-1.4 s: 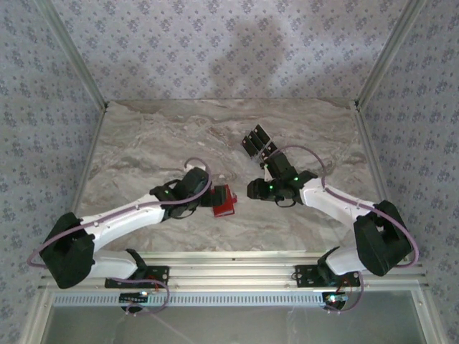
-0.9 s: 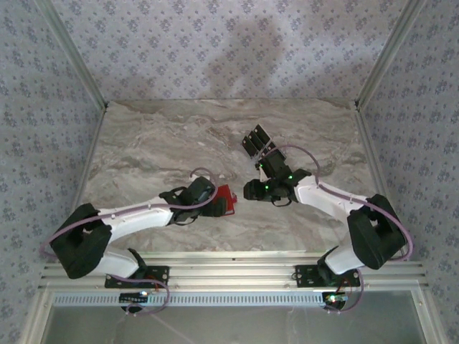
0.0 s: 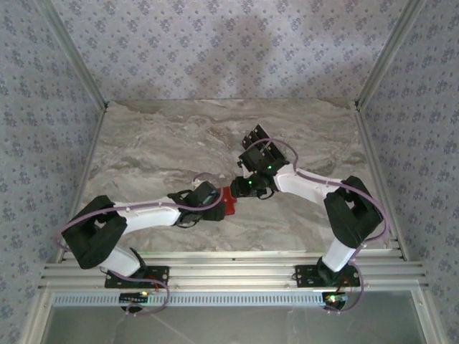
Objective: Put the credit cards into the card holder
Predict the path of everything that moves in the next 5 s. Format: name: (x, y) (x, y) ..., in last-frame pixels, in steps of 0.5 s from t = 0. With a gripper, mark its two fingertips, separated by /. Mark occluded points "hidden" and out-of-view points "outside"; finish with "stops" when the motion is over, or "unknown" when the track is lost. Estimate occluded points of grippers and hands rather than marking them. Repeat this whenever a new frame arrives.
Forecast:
robot's right gripper: (234, 193)/(244, 193) (231, 193)/(241, 192) (229, 194)/(238, 192) (233, 195)/(238, 194) (232, 195)/(238, 193) (233, 193)/(237, 193) (235, 193)/(235, 193) (234, 192)/(235, 192) (233, 192)/(233, 192) (229, 193)/(229, 193) (227, 196)/(227, 196)

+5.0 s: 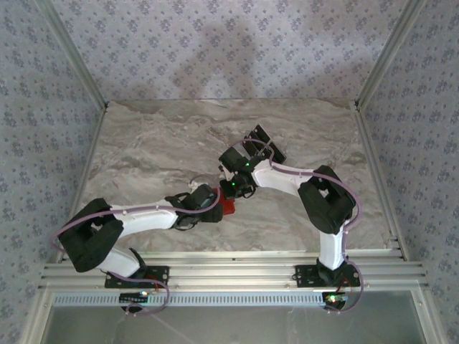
robot's left gripper: (193, 210)/(217, 210) (193, 210)/(216, 210) (193, 210)/(216, 210) (193, 210)/(216, 210) (193, 210)/(216, 210) (193, 209)/(217, 210) (180, 187)/(205, 187) (133, 166)/(162, 162) (115, 179)/(141, 173) (131, 171)/(155, 168) (131, 165)/(155, 163)
robot's right gripper: (227, 196)/(227, 196) (225, 197)/(225, 197) (225, 197)/(225, 197) (224, 198)/(224, 197) (223, 199)/(224, 198) (222, 198)/(223, 198) (205, 176)/(219, 175) (258, 142)/(283, 145) (314, 155)/(339, 162) (309, 168)/(333, 171) (306, 164)/(330, 165)

